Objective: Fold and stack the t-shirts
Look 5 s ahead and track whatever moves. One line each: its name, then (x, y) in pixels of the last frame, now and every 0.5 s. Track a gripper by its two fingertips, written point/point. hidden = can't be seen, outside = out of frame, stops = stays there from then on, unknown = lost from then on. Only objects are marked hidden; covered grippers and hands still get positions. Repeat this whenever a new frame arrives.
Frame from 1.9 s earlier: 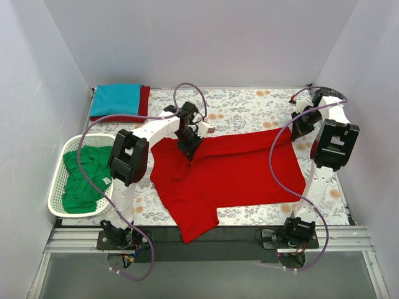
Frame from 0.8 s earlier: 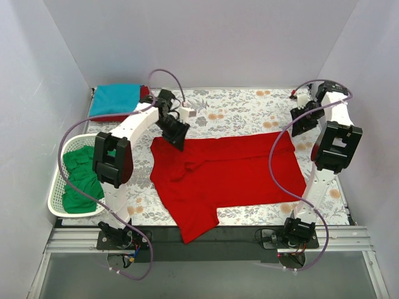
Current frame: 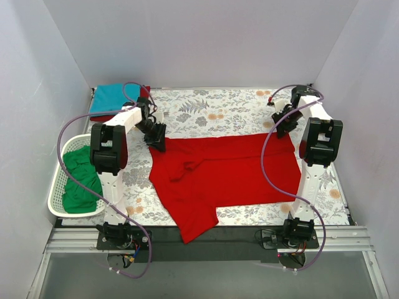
red t-shirt: (221, 176) (221, 175) (220, 175) (220, 175) (220, 174) (219, 166) (218, 161) stops
robot's left gripper: (162, 151)/(165, 151) (157, 143)/(163, 141) (154, 141)/(161, 139) (154, 144)/(156, 144) (153, 147)/(154, 147) (155, 130)/(159, 129) (152, 127)/(159, 127) (187, 147)/(192, 150) (185, 150)/(191, 153) (192, 152)/(192, 152) (197, 148)/(199, 149)
robot's right gripper: (278, 138)/(281, 137) (278, 136)/(280, 135) (273, 132)/(275, 131) (272, 136)/(273, 135) (272, 136)/(274, 135) (275, 127)/(279, 124) (275, 125)/(280, 120) (262, 144)/(264, 142) stops

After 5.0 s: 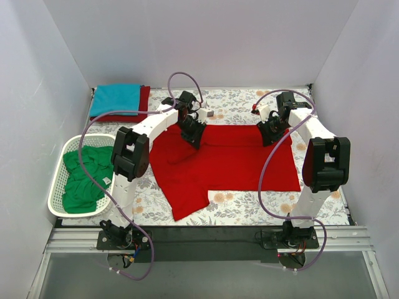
red t-shirt: (218, 161) (218, 160) (219, 156) stops
robot's left gripper: (197, 148)/(199, 149) (182, 148)/(186, 149) (162, 154)/(166, 154) (162, 140)/(168, 141) (169, 160)/(175, 164) (168, 171)/(175, 176) (167, 171)/(173, 176) (170, 178)/(174, 185) (169, 183)/(172, 189) (167, 188)/(167, 189) (164, 185)/(167, 192)
robot's right gripper: (264, 145)/(266, 144) (264, 148)/(266, 146) (268, 149)/(270, 148) (268, 141)/(273, 136) (284, 170)/(287, 163) (289, 176)/(292, 170) (294, 176)/(295, 173) (295, 174)/(295, 174) (294, 173)/(294, 173) (293, 175)/(293, 175) (293, 178)/(293, 178)

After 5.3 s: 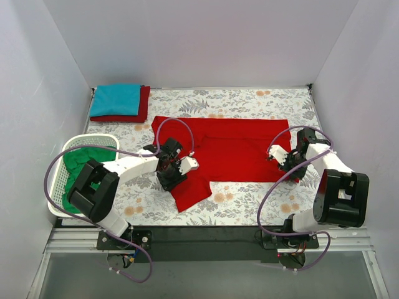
red t-shirt: (218, 154) (218, 154) (216, 162) (216, 163) (218, 157) (218, 153) (217, 150) stops
robot's left gripper: (168, 183)/(171, 190) (170, 190)/(171, 192) (166, 198)/(167, 199) (161, 185)/(161, 186) (162, 170)/(163, 171) (161, 150)/(162, 151) (158, 150)/(159, 151) (157, 153)/(158, 153) (159, 151)/(160, 151) (154, 146)/(158, 149) (151, 158)/(157, 159)
robot's right gripper: (292, 178)/(292, 178) (292, 176)/(292, 176) (295, 177)/(295, 177) (295, 180)/(295, 180) (295, 167)/(295, 167) (295, 157)/(295, 157) (290, 151)/(290, 151) (286, 147)/(286, 147) (287, 149)/(287, 149) (291, 153)/(298, 144) (287, 154)/(295, 152)

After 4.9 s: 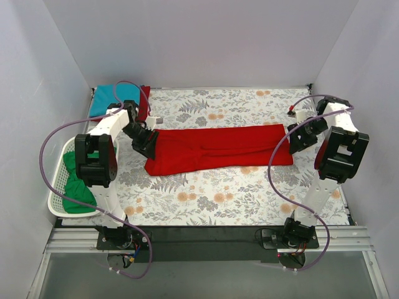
robot's left gripper: (150, 158)/(155, 159) (152, 159)/(158, 160) (153, 161)/(159, 162) (153, 166)/(158, 167) (155, 167)/(156, 168) (153, 165)/(154, 166) (151, 165)/(155, 166) (158, 170)/(163, 171) (161, 176)/(167, 176) (166, 171)/(167, 171) (175, 144)/(176, 144)
robot's right gripper: (289, 154)/(297, 151) (285, 155)/(293, 154) (287, 157)/(289, 157) (288, 160)/(288, 160) (290, 160)/(290, 160) (293, 163)/(293, 163) (291, 163)/(296, 162) (288, 152)/(293, 151) (282, 153)/(287, 152) stops

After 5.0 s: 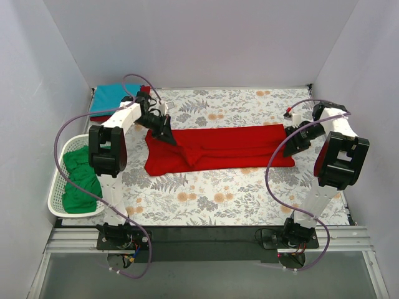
robot's left gripper: (175, 144)/(176, 144) (171, 131)/(175, 127) (167, 137)/(171, 135) (183, 154)/(187, 154) (188, 139)/(193, 139) (184, 138)/(188, 138) (179, 153)/(183, 153) (182, 150)/(187, 151) (190, 139)/(194, 140) (188, 129)/(195, 130) (180, 143)/(185, 144)
robot's right gripper: (284, 156)/(287, 155) (285, 160)/(288, 159) (285, 159)/(287, 158) (284, 156)/(285, 156) (285, 156)/(285, 156) (281, 155)/(281, 155) (274, 149)/(274, 149) stops

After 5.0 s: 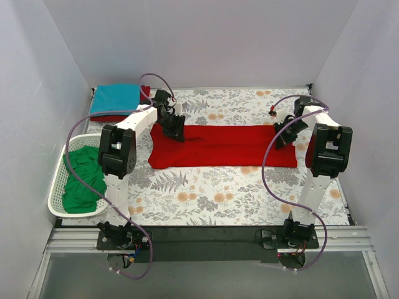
red t-shirt: (221, 146) (221, 145) (221, 145) (221, 145) (222, 143) (222, 143) (226, 152) (229, 153) (233, 138) (232, 140) (233, 145)
robot's left gripper: (180, 141)/(184, 142) (186, 136)/(191, 136) (189, 130)/(197, 132) (179, 126)/(186, 127) (184, 130)/(190, 130) (185, 127)/(193, 128) (177, 134)/(186, 136) (179, 143)/(183, 143) (188, 109)/(198, 113) (184, 102)/(195, 104) (193, 132)/(202, 133)
robot's right gripper: (276, 148)/(276, 148) (276, 149)/(276, 149) (276, 151)/(276, 151) (276, 141)/(276, 141) (272, 143)/(272, 143) (272, 151)/(272, 151) (273, 170)/(273, 170) (275, 163)/(275, 163) (280, 160)/(280, 160) (271, 180)/(271, 180) (256, 182)/(256, 182)

